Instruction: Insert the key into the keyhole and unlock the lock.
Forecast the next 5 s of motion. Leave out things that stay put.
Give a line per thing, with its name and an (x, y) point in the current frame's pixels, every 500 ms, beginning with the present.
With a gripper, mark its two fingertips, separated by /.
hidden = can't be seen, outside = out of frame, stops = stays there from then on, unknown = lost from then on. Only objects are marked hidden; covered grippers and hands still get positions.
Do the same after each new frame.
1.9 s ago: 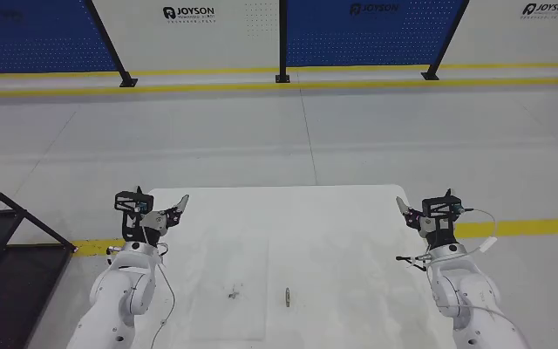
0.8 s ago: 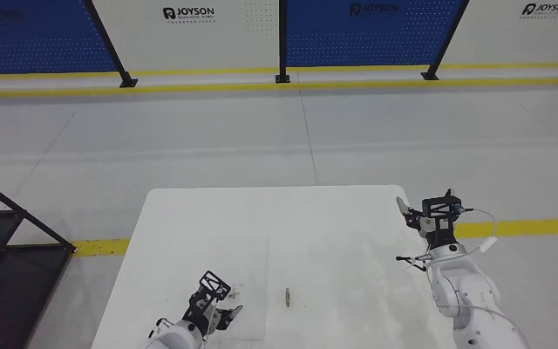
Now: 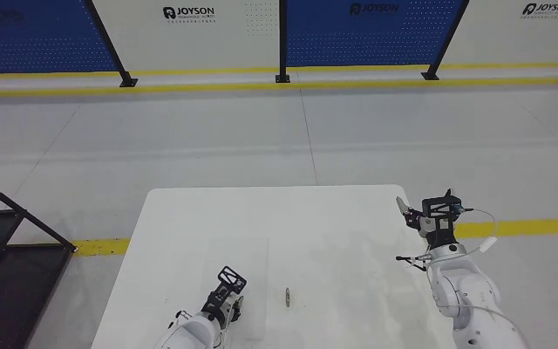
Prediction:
small silver key: hidden hidden hidden hidden (229, 283) (203, 291) (203, 291) (203, 291) (203, 291) (205, 290) (208, 286)
brass padlock: (288, 298) (288, 298) (288, 298) (288, 298) (288, 298) (288, 298) (288, 298) (288, 298) (288, 298) (296, 279) (306, 258)
robot's left gripper: (226, 286)/(245, 300) (231, 286)/(243, 296) (236, 288)/(236, 288) (236, 283)/(236, 284) (232, 285)/(233, 285) (199, 290)/(199, 290) (199, 290)/(199, 290) (199, 290)/(199, 290) (199, 290)/(199, 290) (199, 290)/(199, 290) (203, 284)/(204, 284)
robot's right gripper: (395, 200)/(451, 194) (395, 200)/(451, 194) (395, 200)/(451, 194) (395, 200)/(451, 194) (395, 200)/(451, 194) (356, 228)/(406, 209) (290, 309)/(324, 269) (273, 322)/(304, 283) (280, 303)/(293, 288) (286, 290)/(287, 289) (304, 254)/(305, 254)

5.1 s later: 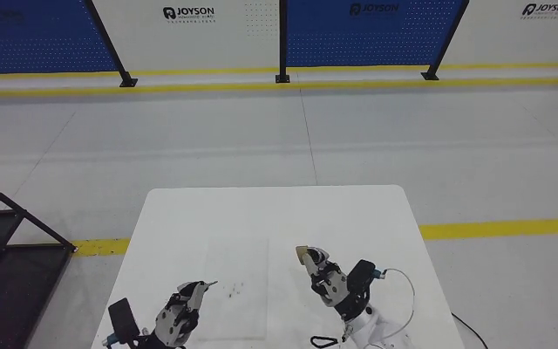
small silver key: (210, 284) (229, 274) (231, 274) (235, 262) (257, 260) (261, 268) (261, 266) (261, 263) (261, 264) (263, 267) (269, 264)
brass padlock: (307, 256) (318, 250) (310, 250) (296, 254) (282, 264) (292, 260) (286, 259) (282, 259) (279, 261) (276, 263) (284, 260)
robot's left gripper: (203, 281)/(203, 282) (220, 270)/(221, 270) (222, 269)/(222, 270) (224, 258)/(223, 258) (247, 255)/(247, 256) (249, 264)/(249, 264) (252, 263)/(252, 263) (249, 260)/(249, 260) (250, 259)/(250, 259) (255, 260)/(255, 261) (252, 253)/(253, 281)
robot's right gripper: (305, 253)/(306, 252) (316, 246)/(316, 246) (308, 247)/(308, 246) (294, 250)/(294, 249) (281, 261)/(281, 260) (290, 256)/(291, 255) (282, 256)/(282, 255) (280, 257)/(280, 256) (276, 258)/(276, 257) (274, 260)/(275, 259) (281, 258)/(281, 257)

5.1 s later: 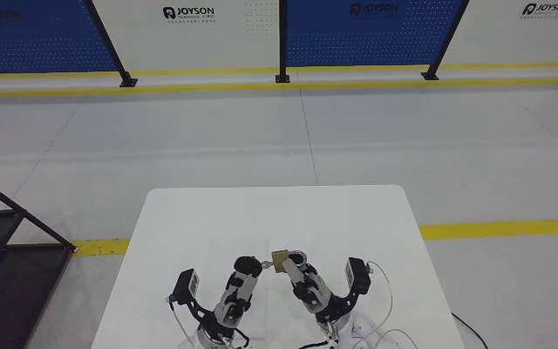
small silver key: (270, 263) (268, 266) (265, 268) (265, 269) (264, 272) (264, 277) (264, 275) (265, 272) (271, 270) (259, 284) hidden
brass padlock: (286, 260) (282, 262) (279, 263) (277, 264) (275, 266) (275, 267) (275, 267) (279, 264) (284, 262) (268, 275) (255, 285)
robot's left gripper: (253, 257)/(254, 282) (259, 267)/(259, 278) (257, 267)/(257, 274) (259, 268)/(259, 272) (263, 273)/(263, 273) (268, 278)/(268, 278) (266, 274)/(267, 274) (259, 267)/(267, 275) (225, 258)/(255, 312) (180, 260)/(187, 307) (163, 258)/(173, 300)
robot's right gripper: (284, 258)/(284, 257) (279, 260)/(279, 259) (277, 261)/(277, 260) (275, 262)/(275, 261) (272, 265)/(272, 264) (272, 265)/(273, 264) (272, 266)/(272, 265) (273, 265)/(273, 264) (285, 259)/(285, 258) (264, 275)/(264, 274) (233, 303)/(234, 303)

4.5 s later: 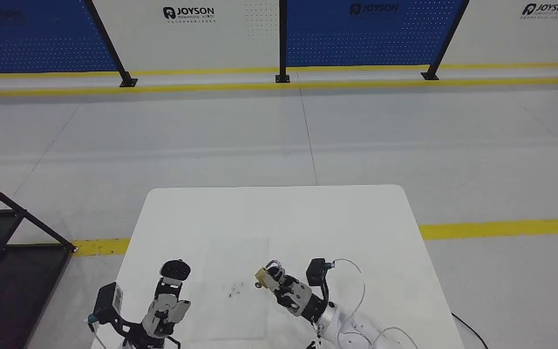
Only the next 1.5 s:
brass padlock: (268, 275) (255, 285) (243, 295) (242, 298)
robot's left gripper: (180, 260)/(187, 307) (163, 258)/(173, 300) stops
robot's right gripper: (264, 275)/(264, 274) (233, 303)/(234, 303) (223, 314)/(247, 293) (238, 310)/(272, 272)

